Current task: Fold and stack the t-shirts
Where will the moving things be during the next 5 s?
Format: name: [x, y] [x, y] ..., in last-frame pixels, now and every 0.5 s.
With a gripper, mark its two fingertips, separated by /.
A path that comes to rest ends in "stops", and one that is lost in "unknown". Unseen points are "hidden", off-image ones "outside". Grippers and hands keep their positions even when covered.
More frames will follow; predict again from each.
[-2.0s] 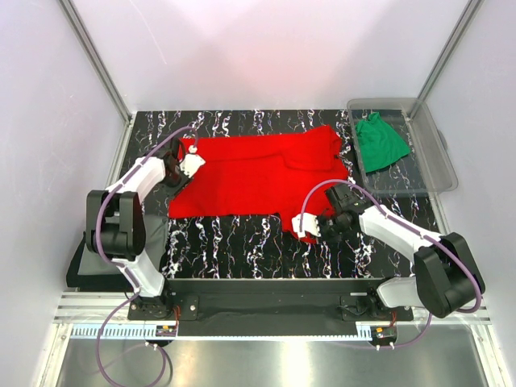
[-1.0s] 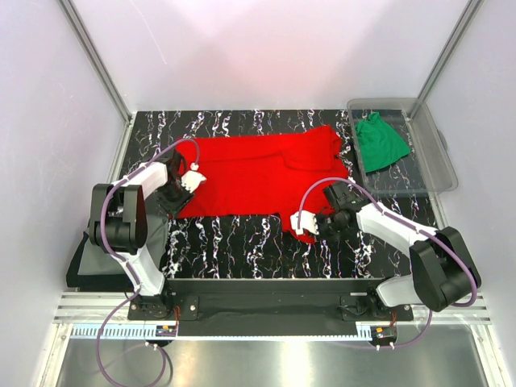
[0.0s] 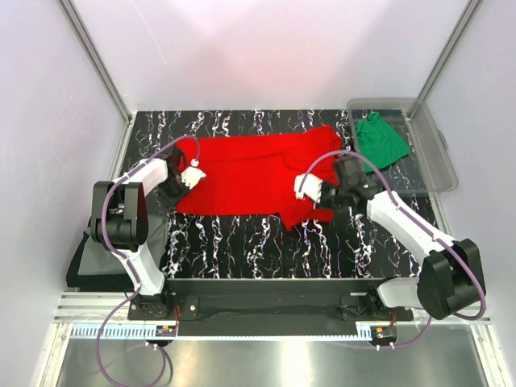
red t-shirt: [263, 174] [262, 166] [262, 162] stops
robot's left gripper: [172, 210]/[172, 210] [171, 188]/[171, 188] [173, 173]/[173, 173] [174, 162]/[174, 162] [173, 164]/[173, 164] [168, 156]/[176, 161] [183, 177]/[186, 178] [183, 186]/[185, 187] [183, 181]/[185, 183] stops
robot's right gripper: [320, 202]/[320, 202] [325, 159]/[325, 159] [321, 138]/[321, 138] [320, 124]/[320, 124] [318, 123]/[318, 123] [313, 115]/[318, 109] [304, 157]/[307, 152] [299, 155]/[302, 151] [299, 157]/[302, 154] [300, 161]/[303, 158] [285, 132]/[288, 129]

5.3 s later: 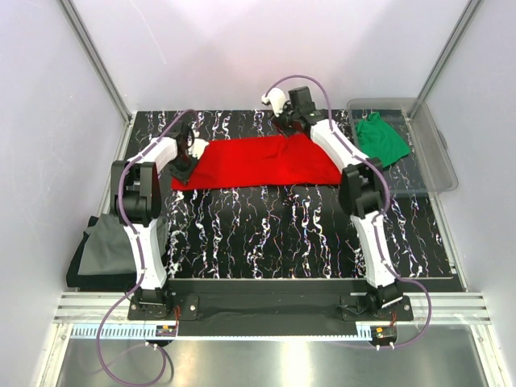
red t-shirt: [262, 160] [262, 161] [262, 161] [262, 161] [262, 161] [262, 161] [262, 161] [262, 161] [262, 162] [263, 165] [260, 185]
robot's left gripper: [184, 183]/[187, 184] [183, 184]/[185, 186] [181, 182]/[184, 184] [180, 183]/[183, 184] [179, 183]/[181, 185] [174, 181]/[176, 183] [174, 166]/[181, 172] [174, 179]/[180, 187] [177, 188]/[180, 191] [182, 195]/[182, 195] [204, 238]/[204, 238]
robot's right gripper: [280, 130]/[283, 126] [328, 154]/[337, 145] [333, 176]/[340, 169] [335, 179]/[340, 174] [340, 175]/[340, 175] [342, 176]/[342, 176] [342, 167]/[346, 162] [336, 160]/[340, 156] [331, 160]/[335, 156] [321, 159]/[326, 155] [311, 165]/[315, 162]

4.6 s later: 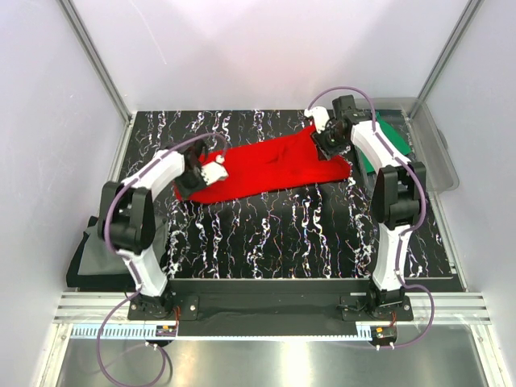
red t-shirt: [264, 166] [260, 190] [256, 195] [253, 199] [253, 199] [253, 199] [254, 195] [255, 194] [255, 194] [263, 191] [265, 189]
robot's left gripper: [186, 199]/[186, 199] [209, 244]/[209, 244] [225, 248]/[225, 248] [245, 234]/[245, 244] [232, 248]/[233, 256] [236, 249]/[238, 257] [250, 247]/[251, 254] [251, 241]/[252, 250] [246, 245]/[247, 253] [267, 242]/[268, 250] [263, 220]/[266, 236]
robot's right gripper: [319, 159]/[324, 156] [309, 166]/[312, 163] [294, 152]/[295, 151] [283, 145]/[285, 143] [298, 153]/[300, 151] [298, 167]/[300, 165] [289, 152]/[291, 150] [296, 141]/[299, 139] [297, 151]/[299, 149] [292, 143]/[294, 141] [298, 146]/[312, 139]

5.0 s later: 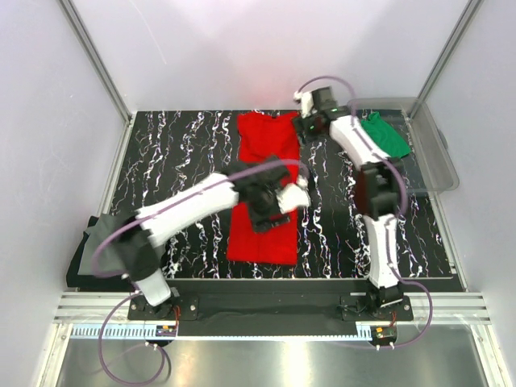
red t-shirt: [265, 189] [266, 189] [266, 189] [266, 189] [266, 189] [267, 178] [267, 169] [268, 162] stops
robot's left gripper: [262, 215]/[266, 232] [217, 233]/[234, 234] [221, 249]/[236, 245] [225, 251]/[235, 248] [228, 254]/[233, 252] [230, 241]/[230, 241] [234, 192]/[234, 192] [238, 172]/[238, 172] [239, 164]/[239, 164] [223, 167]/[237, 166] [230, 204]/[244, 199]
robot's right gripper: [300, 145]/[314, 138] [300, 223]/[309, 226] [292, 253]/[303, 257] [289, 259]/[300, 262] [291, 260]/[297, 262] [293, 250]/[293, 250] [294, 207]/[294, 207] [297, 184]/[297, 184] [295, 173]/[295, 173] [300, 185]/[308, 185] [290, 208]/[298, 210]

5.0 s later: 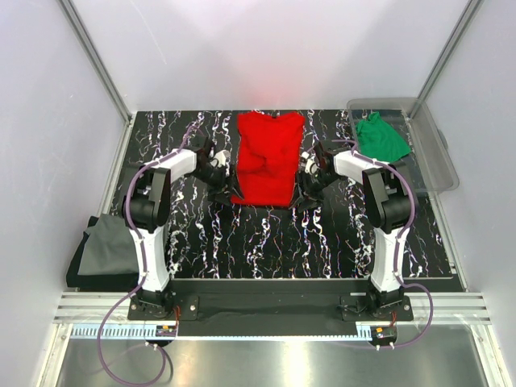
red t-shirt: [268, 159] [268, 159] [269, 159] [275, 160] [278, 160] [279, 159] [279, 156] [279, 156] [286, 158] [268, 171] [225, 225]
robot's left gripper: [230, 204]/[244, 199] [234, 204]/[243, 200] [240, 203]/[240, 202] [241, 184]/[241, 184] [249, 186]/[249, 186] [251, 142]/[251, 142] [229, 135]/[248, 139] [236, 154]/[255, 153] [259, 156]/[266, 154] [248, 166]/[248, 166] [207, 214]/[207, 214]
robot's right gripper: [290, 208]/[298, 210] [291, 207]/[297, 210] [293, 207]/[293, 207] [303, 191]/[303, 191] [310, 195]/[310, 195] [308, 143]/[308, 143] [305, 139]/[315, 138] [292, 154]/[301, 153] [294, 163]/[302, 163] [300, 159]/[309, 157] [315, 147]/[324, 145]

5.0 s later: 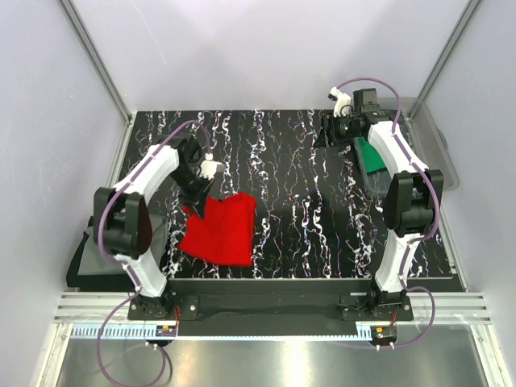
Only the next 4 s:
red t-shirt: [221, 230] [181, 233] [155, 233] [141, 231] [132, 233] [129, 236] [124, 234] stops
robot's left gripper: [203, 218]/[203, 218] [168, 216]/[168, 216] [144, 221]/[144, 221] [117, 217]/[117, 217] [105, 222]/[105, 222] [97, 221]/[97, 221] [91, 212]/[97, 215] [102, 184]/[132, 198] [163, 131]/[189, 136]
robot's right gripper: [314, 147]/[323, 145] [311, 150]/[319, 149] [309, 156]/[317, 155] [308, 158]/[315, 157] [307, 160]/[314, 159] [306, 159]/[314, 159] [306, 160]/[314, 160] [307, 161]/[319, 159] [315, 131]/[338, 126]

